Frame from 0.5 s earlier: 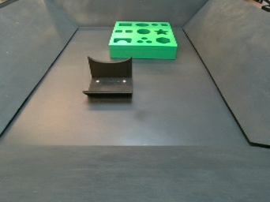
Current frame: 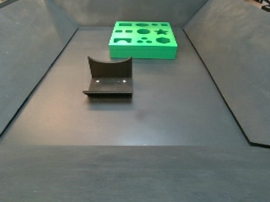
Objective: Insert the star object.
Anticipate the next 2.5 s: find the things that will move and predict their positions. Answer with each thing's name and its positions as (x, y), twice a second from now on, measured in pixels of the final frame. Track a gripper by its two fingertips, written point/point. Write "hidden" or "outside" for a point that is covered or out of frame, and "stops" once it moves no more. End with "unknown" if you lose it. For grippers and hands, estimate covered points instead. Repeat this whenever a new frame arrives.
brown star peg: hidden hidden (161, 12) (161, 18) (163, 18) (160, 21)
robot gripper: outside outside (152, 8)/(168, 10) (152, 14)/(167, 16) (154, 14)/(170, 16) (151, 18)/(167, 19)

